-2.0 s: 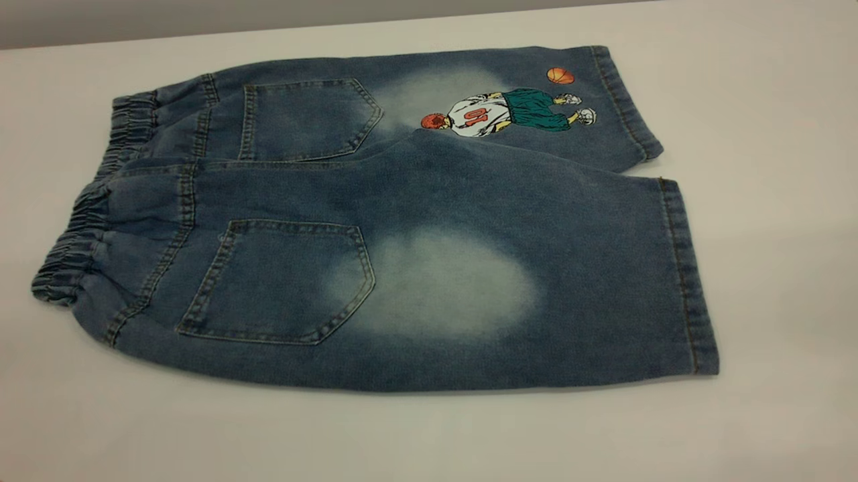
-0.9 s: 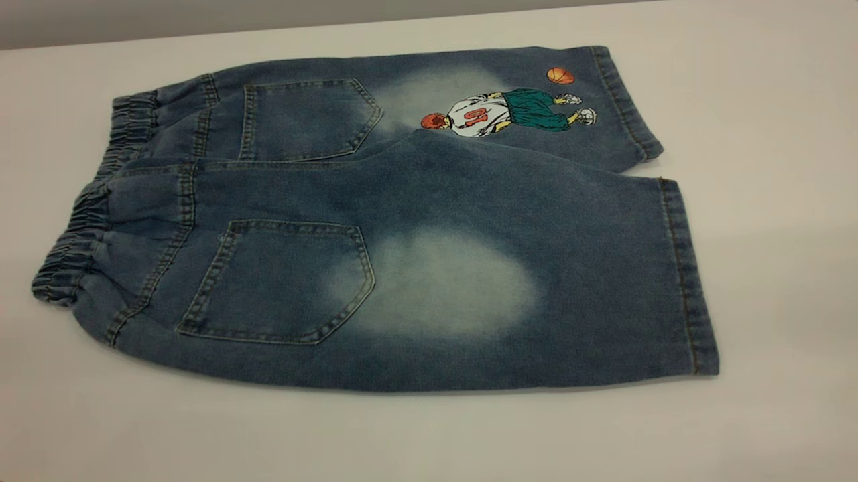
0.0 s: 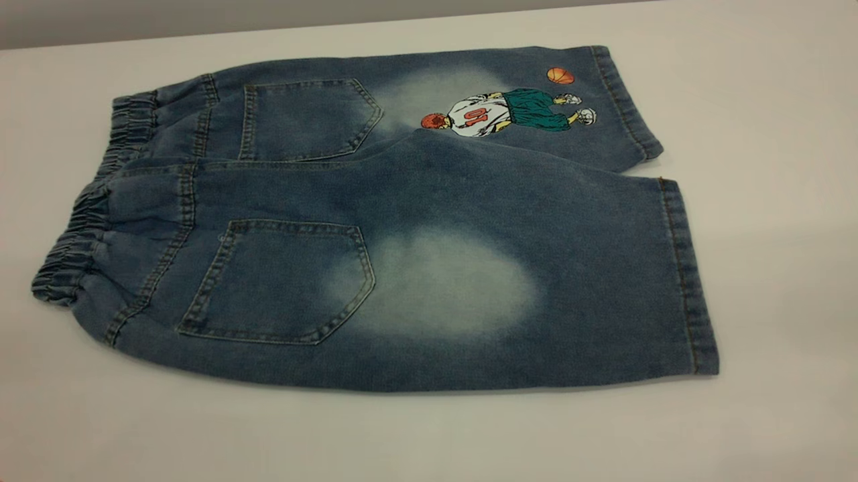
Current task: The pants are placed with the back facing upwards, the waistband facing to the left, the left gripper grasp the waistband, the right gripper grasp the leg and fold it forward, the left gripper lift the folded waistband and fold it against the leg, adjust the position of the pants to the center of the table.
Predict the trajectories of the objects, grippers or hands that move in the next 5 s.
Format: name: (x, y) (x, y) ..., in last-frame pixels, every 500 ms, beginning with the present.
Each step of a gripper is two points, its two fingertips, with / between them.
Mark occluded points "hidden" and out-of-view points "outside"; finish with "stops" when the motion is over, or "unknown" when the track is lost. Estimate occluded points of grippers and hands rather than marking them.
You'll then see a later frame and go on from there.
right gripper: outside outside outside outside (698, 5)/(741, 82) (665, 136)/(720, 200) (651, 233)/(709, 292) (651, 292)/(704, 353) (645, 332)/(695, 391) (629, 330)/(675, 385) (614, 292)/(652, 344)

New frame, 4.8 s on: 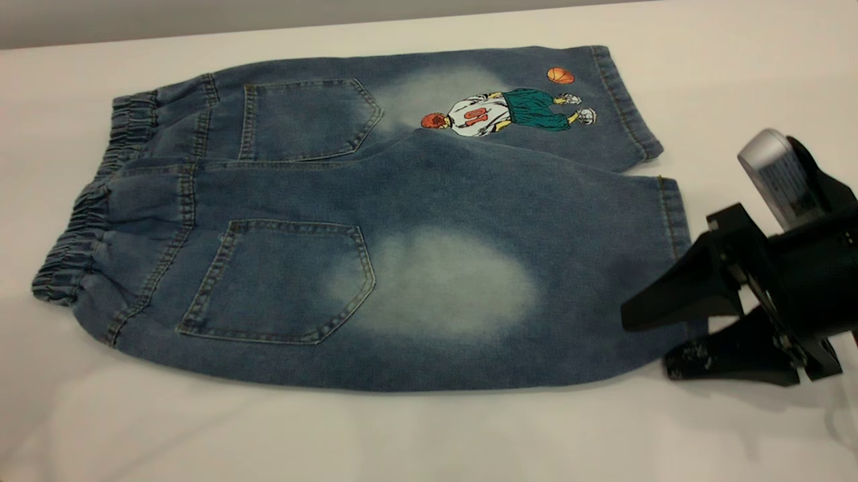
left gripper: outside outside outside outside outside outside (36, 166)/(0, 181) (66, 231)/(0, 241) (38, 268)/(0, 282) (49, 294)/(0, 307) (60, 300)/(0, 313)
right gripper: (622, 316)/(665, 364) (604, 267)/(638, 323) (602, 258)/(636, 315) (618, 288)/(655, 333) (636, 291)/(660, 319) (652, 256)/(658, 267) (654, 237)/(661, 249) stops

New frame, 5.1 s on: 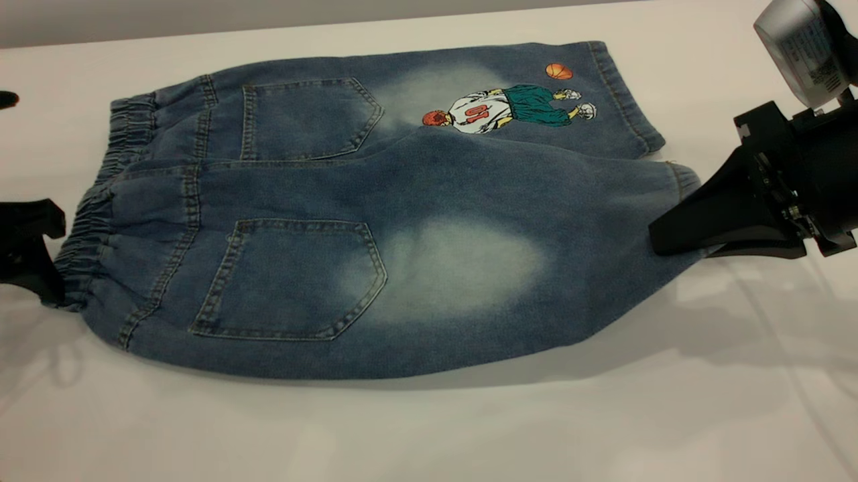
blue denim pants: (379, 210) (379, 210) (379, 210) (378, 208) (374, 204) (373, 193) (380, 156) (387, 119) (394, 96) stops
left gripper: (60, 300)/(0, 313) (86, 281)/(19, 293) (104, 280)/(34, 293) (105, 295)/(52, 307) (95, 297)/(71, 303) (84, 277)/(63, 282) (79, 193)/(60, 197) (73, 108)/(57, 111) (95, 85)/(81, 92) (125, 63)/(111, 70) (147, 55)/(134, 60)
right gripper: (650, 236)/(657, 248) (650, 236)/(657, 248) (650, 236)/(657, 248) (650, 236)/(657, 248) (646, 230)/(654, 242) (636, 192)/(643, 204) (621, 116)/(628, 126) (606, 39)/(613, 49) (616, 6)/(623, 12) (607, 3)/(614, 12) (610, 16)/(617, 25)

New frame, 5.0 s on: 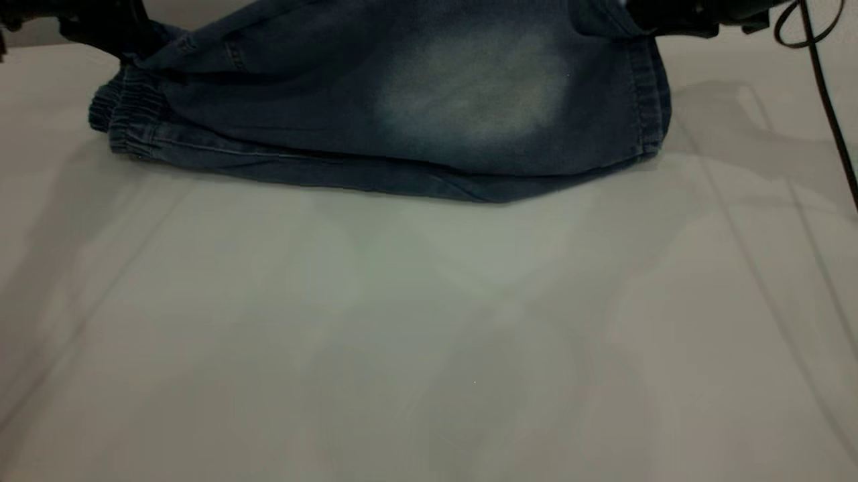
blue denim pants: (399, 94) (399, 99) (392, 107) stops
left gripper: (147, 55)/(134, 60) (170, 56)/(155, 60) (186, 38)/(152, 47) outside (72, 15)/(13, 3) (114, 56)/(62, 46) (144, 93)/(98, 85) (146, 99)/(102, 90) (158, 108)/(117, 98) (164, 117)/(131, 108) (161, 118)/(140, 109)
right gripper: (610, 16)/(617, 25) (607, 27)/(615, 37) (630, 8)/(634, 20) outside outside outside outside outside outside outside (456, 47)/(513, 43)

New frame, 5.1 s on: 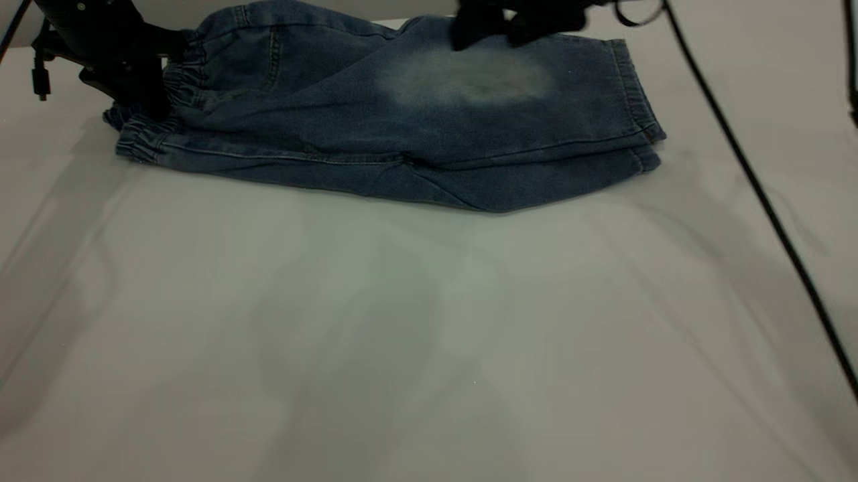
blue denim pants: (393, 107) (393, 107) (392, 106) (402, 100) (422, 96) (440, 96) (450, 94) (461, 94) (471, 94) (480, 97) (490, 100)
right gripper: (456, 47)/(513, 43) (448, 79)/(499, 62) (447, 114)/(491, 89) (437, 135)/(480, 111) (421, 103)/(468, 80) (449, 53)/(499, 34) (547, 25)/(601, 16) (546, 101)/(594, 94) (546, 105)/(594, 97) (554, 74)/(602, 62) outside

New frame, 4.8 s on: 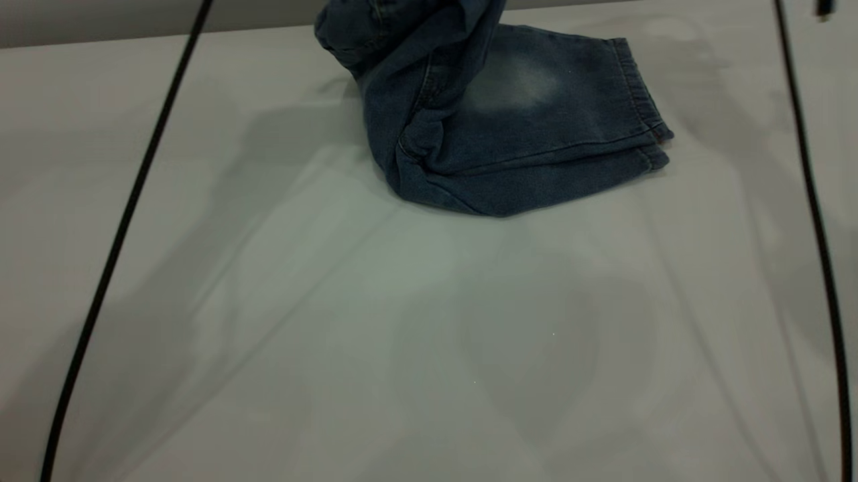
blue denim pants: (485, 98) (501, 105) (516, 112) (524, 114) (524, 114) (524, 114) (524, 114) (524, 114) (526, 113) (530, 106) (533, 106)
left gripper: outside outside (595, 33)/(576, 32) outside outside (430, 9)/(381, 0) (409, 18)/(357, 6) (411, 86)/(361, 72) (433, 140)/(388, 124) (486, 71)/(459, 61) (544, 19)/(524, 13)

